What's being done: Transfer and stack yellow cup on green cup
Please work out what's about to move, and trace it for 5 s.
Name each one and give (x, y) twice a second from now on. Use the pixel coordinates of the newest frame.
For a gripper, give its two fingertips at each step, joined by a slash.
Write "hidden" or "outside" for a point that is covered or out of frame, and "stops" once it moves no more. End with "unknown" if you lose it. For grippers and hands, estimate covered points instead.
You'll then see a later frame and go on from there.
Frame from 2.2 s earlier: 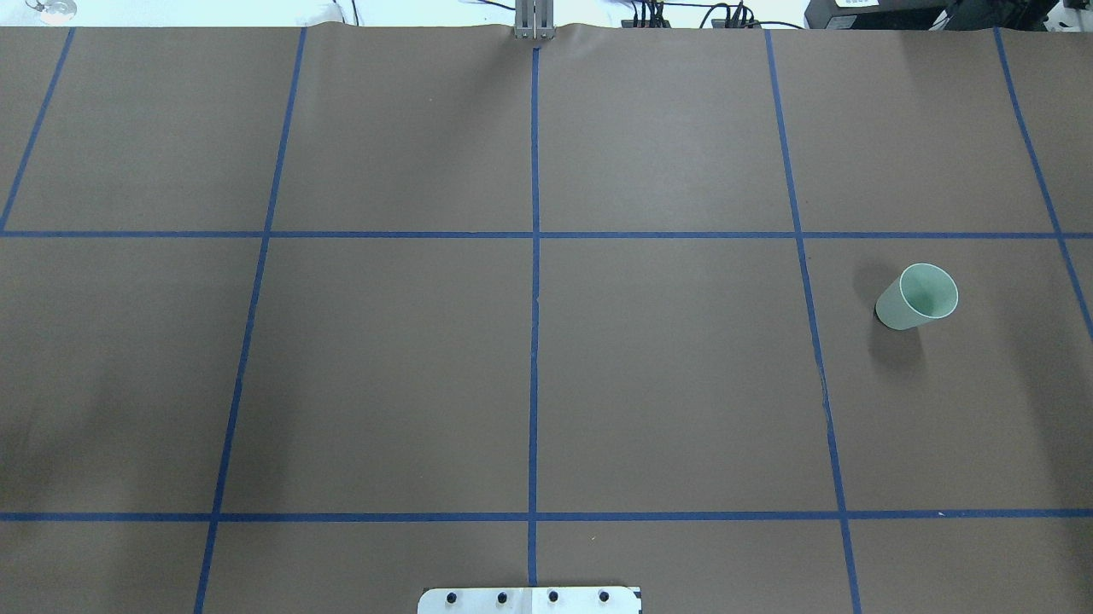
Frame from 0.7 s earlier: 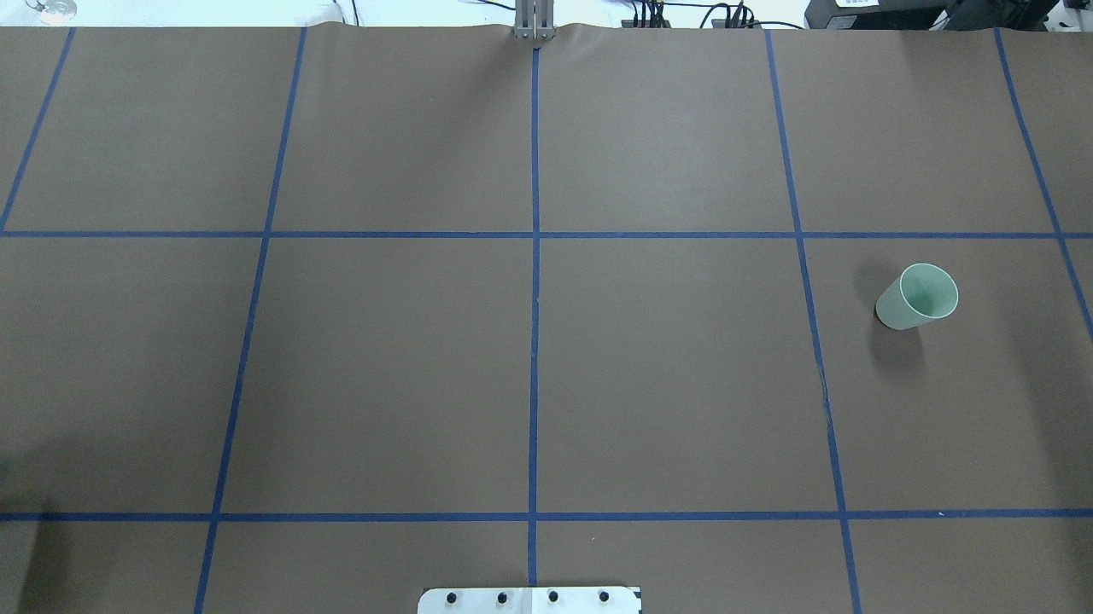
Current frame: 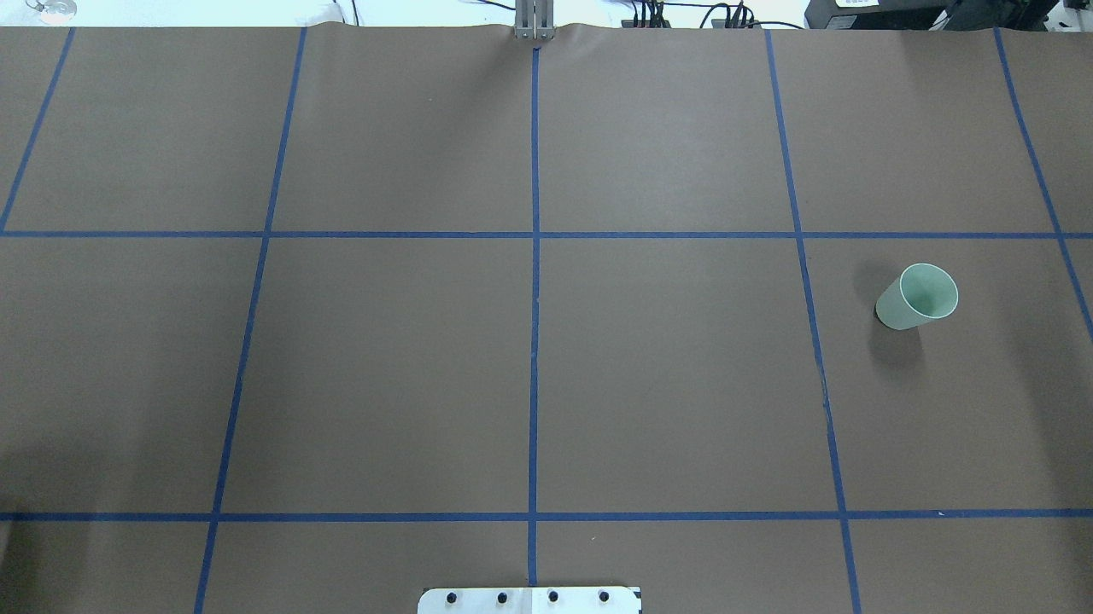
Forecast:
yellow cup: hidden hidden hidden hidden hidden hidden hidden hidden (89, 63) (213, 73) (289, 100)
robot's left gripper: outside outside outside outside outside outside outside outside (62, 51)/(123, 49) (209, 64)/(260, 71) (279, 84)/(325, 99)

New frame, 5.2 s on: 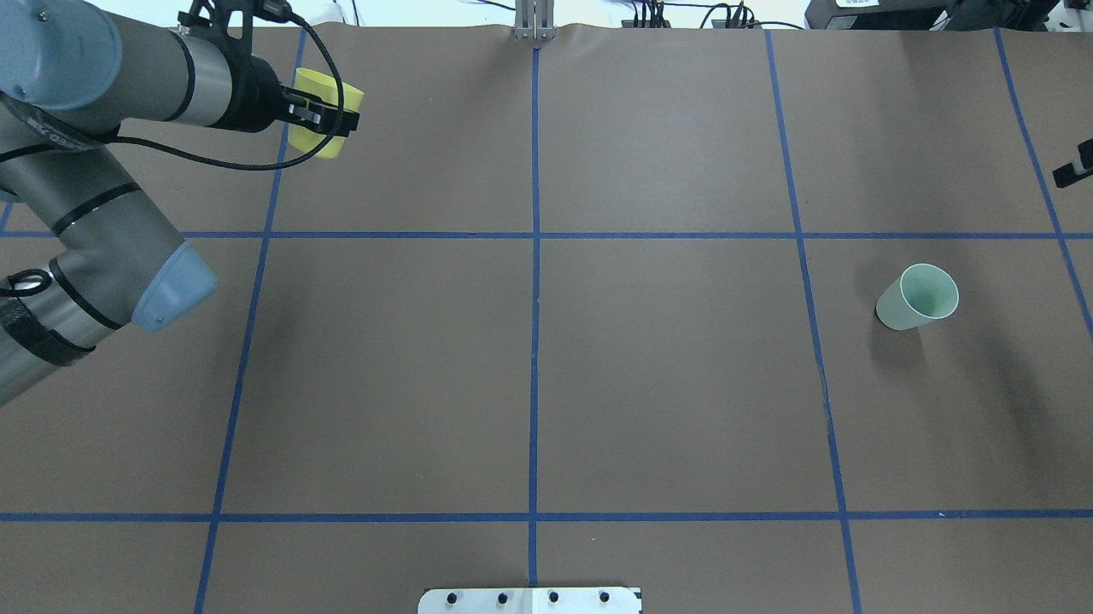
yellow cup: (325, 113) (384, 167) (420, 194) (455, 231) (472, 263) (483, 280) (489, 283) (494, 284) (503, 287) (512, 289) (517, 290)
robot's left gripper: (315, 105)/(357, 123) (379, 159)/(414, 182) (415, 182)/(446, 208) (454, 220)/(480, 250) (470, 250)/(491, 284) (485, 268)/(503, 305) (489, 271)/(506, 308) (489, 271)/(506, 307) (497, 278)/(514, 314) (513, 278)/(530, 315) (519, 277)/(537, 314)
robot's right gripper: (1056, 180)/outside (873, 157)/(929, 157) (740, 170)/(795, 172) (648, 181)/(703, 192) (558, 189)/(616, 209) (529, 220)/(585, 240) (519, 247)/(574, 264) (516, 264)/(571, 281) (518, 270)/(569, 285) (521, 278)/(560, 289) (529, 284)/(552, 291)

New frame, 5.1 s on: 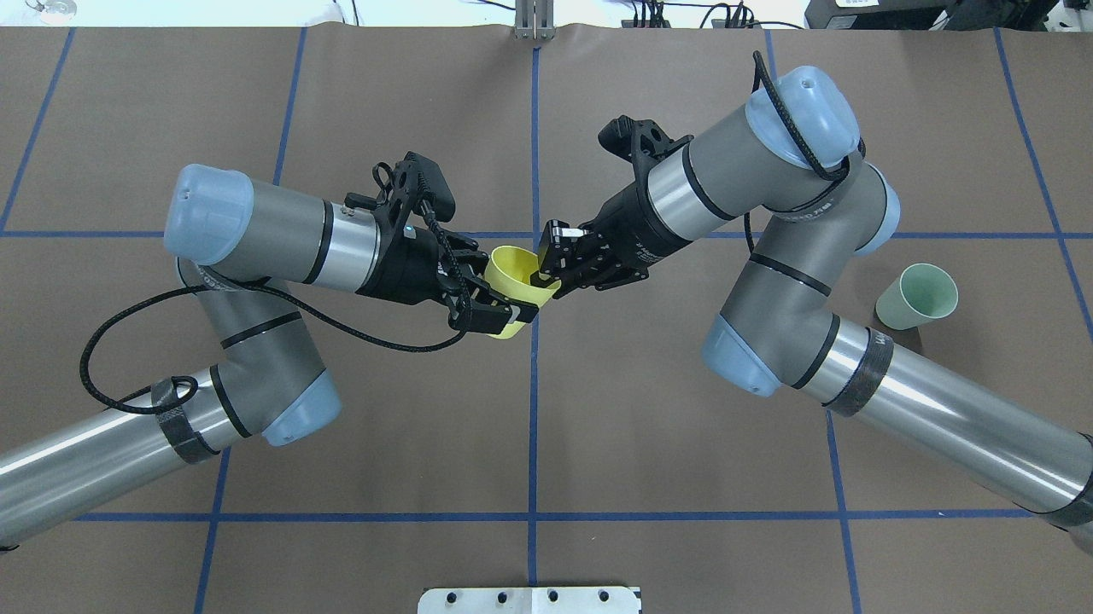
yellow cup: (517, 290) (519, 290) (522, 294) (533, 295) (542, 295) (602, 236) (716, 158) (798, 132) (886, 177) (949, 231) (958, 244)
robot's left gripper: (518, 277)/(536, 314) (520, 279)/(538, 316) (521, 281)/(539, 318) (514, 278)/(536, 321) (513, 276)/(539, 321) (512, 277)/(540, 319) (503, 272)/(533, 311) (467, 228)/(503, 258) (414, 177)/(457, 198) (355, 135)/(404, 152) (321, 115)/(370, 140)
robot's right gripper: (531, 285)/(552, 291) (537, 288)/(550, 291) (549, 292)/(553, 293) (559, 298)/(563, 299) (564, 294)/(567, 295) (629, 236)/(631, 237) (744, 153)/(747, 154) (821, 126)/(824, 126) (913, 167)/(916, 166) (978, 218)/(981, 217) (989, 237)/(992, 236)

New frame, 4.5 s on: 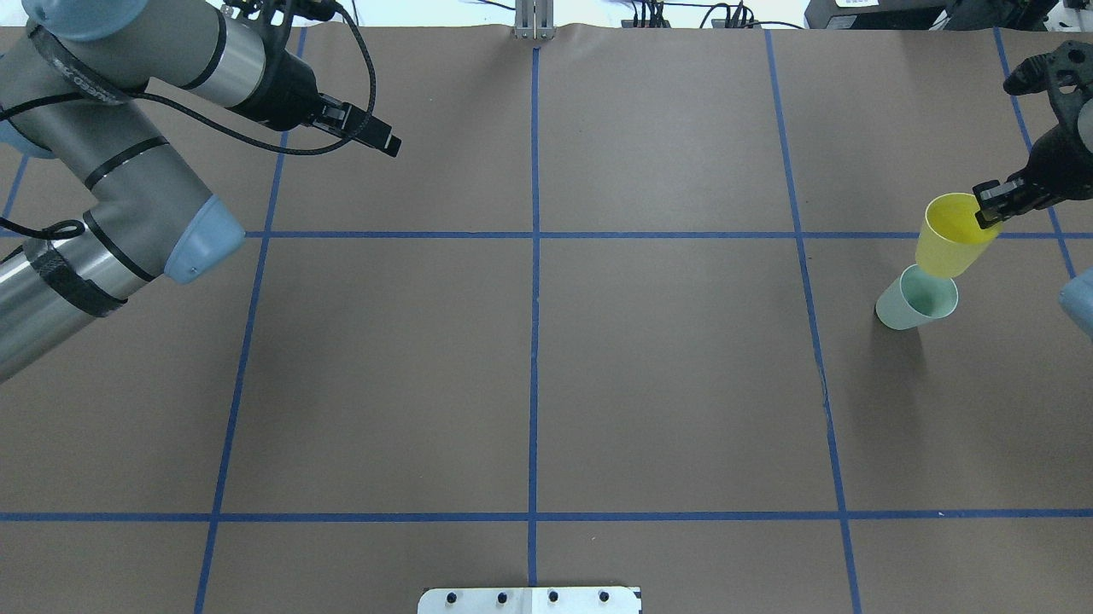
yellow cup: (955, 235) (958, 245) (961, 254) (955, 263) (946, 271) (938, 278) (932, 284) (927, 291) stops
robot's left gripper: (351, 133)/(400, 151) (320, 115)/(369, 139) (319, 114)/(367, 139) (316, 114)/(365, 138) (315, 114)/(363, 139) (314, 115)/(363, 140) (310, 111)/(359, 135) (258, 75)/(309, 99) (109, 1)/(165, 33) outside outside
robot's right gripper: (980, 220)/(983, 220) (989, 237)/(992, 237) (987, 241)/(989, 240) (976, 250)/(979, 249) (969, 255)/(972, 255) (962, 260)/(966, 258) (949, 258)/(985, 250) (986, 222)/(1058, 210) (1045, 202)/outside outside outside

